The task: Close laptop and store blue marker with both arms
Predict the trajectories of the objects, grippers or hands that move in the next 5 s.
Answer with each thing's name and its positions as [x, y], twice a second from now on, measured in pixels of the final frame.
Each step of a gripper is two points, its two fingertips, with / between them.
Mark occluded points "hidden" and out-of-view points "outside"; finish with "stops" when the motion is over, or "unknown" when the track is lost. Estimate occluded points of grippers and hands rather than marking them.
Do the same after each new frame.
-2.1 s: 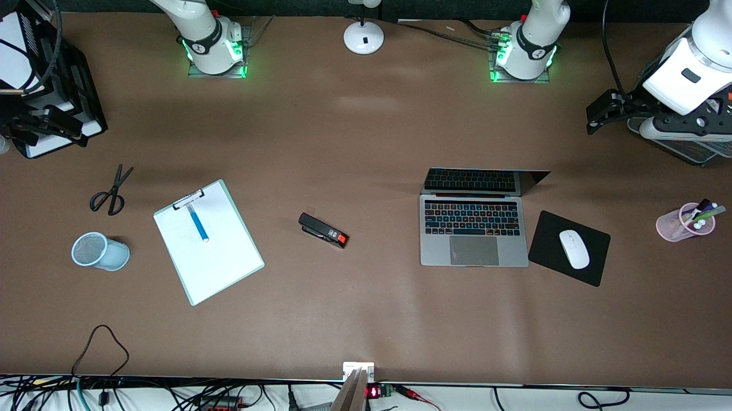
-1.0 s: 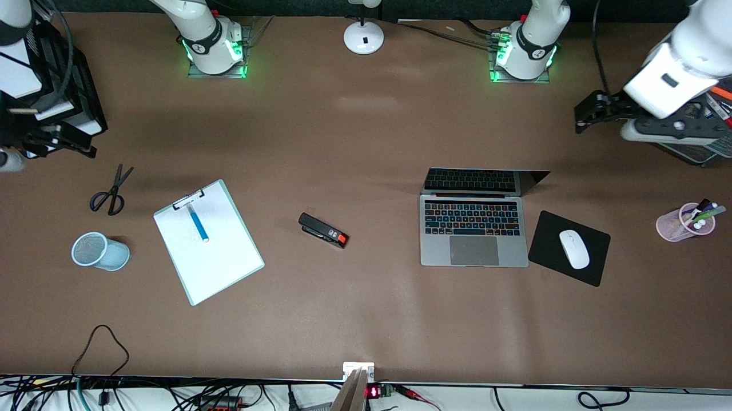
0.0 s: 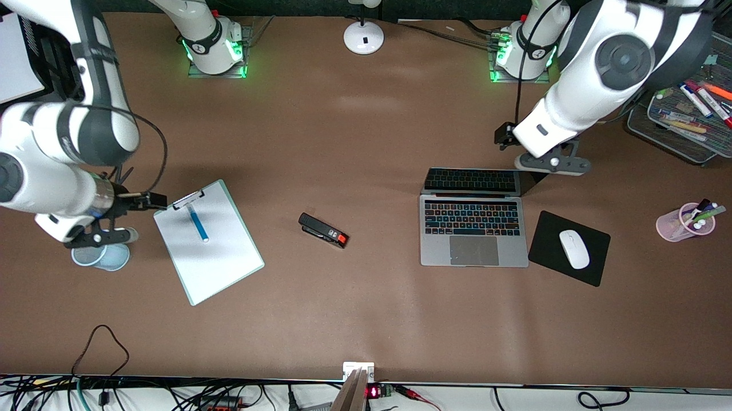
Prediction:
blue marker: [197, 221] [197, 221] [197, 221] [197, 221] [197, 221] [197, 221] [197, 221] [197, 221] [197, 221] [188, 224] [160, 232]
robot's left gripper: [503, 147]/[542, 151] [493, 144]/[529, 148] [492, 147]/[527, 151] [492, 163]/[527, 168] [492, 174]/[526, 178] [487, 191]/[520, 195] [485, 205]/[517, 209] [481, 219]/[513, 222] [482, 226]/[513, 230] [476, 229]/[507, 233] [480, 238]/[510, 241]
robot's right gripper: [126, 211]/[162, 207] [150, 227]/[182, 216] [167, 237]/[197, 225] [180, 239]/[206, 228] [183, 244]/[208, 233] [187, 244]/[207, 235] [194, 243]/[212, 236] [197, 242]/[210, 236] [199, 242]/[207, 238] [200, 241]/[205, 239] [184, 256]/[190, 253]

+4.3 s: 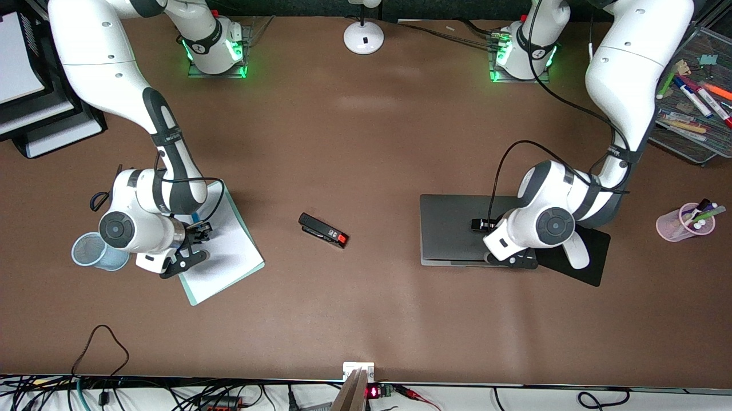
blue marker: [197, 221] [168, 229] [140, 237] [112, 244] [86, 246] [70, 247] [65, 238] [81, 229] [85, 236] [88, 240] [89, 242]
robot's left gripper: [478, 227]/[508, 231] [476, 233]/[506, 237] [490, 246]/[523, 249] [517, 242]/[554, 245] [543, 231]/[585, 232] [571, 216]/[617, 216] [606, 199]/[658, 198] [613, 180]/[664, 179] [609, 151]/[660, 151] [616, 141]/[668, 145] [621, 143]/[673, 146]
robot's right gripper: [200, 241]/[206, 238] [191, 250]/[196, 248] [169, 263]/[175, 260] [124, 274]/[130, 269] [96, 260]/[102, 254] [75, 258]/[80, 251] [73, 247]/[78, 240] [83, 227]/[86, 220] [88, 238]/[91, 231] stops

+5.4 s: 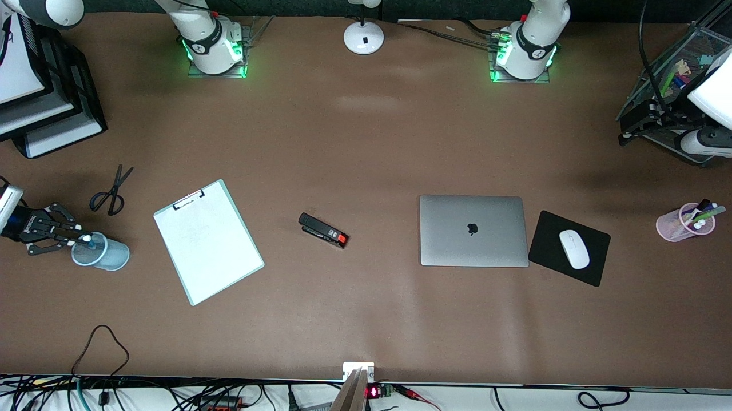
blue marker: [90, 243] [93, 244] [95, 245] [100, 248] [103, 252] stops
robot's left gripper: [621, 143]/[673, 146] [616, 141]/[667, 145] [609, 132]/[660, 136] stops
robot's right gripper: [91, 243]/[93, 236] [89, 245]/[92, 238] [96, 245]/[99, 238] [100, 245]/[102, 239] [83, 258]/[94, 234] [59, 255]/[75, 220] [54, 247]/[72, 209] [79, 240]/[103, 207] [92, 198]/[126, 179] [71, 149]/[114, 147] [42, 138]/[85, 140]

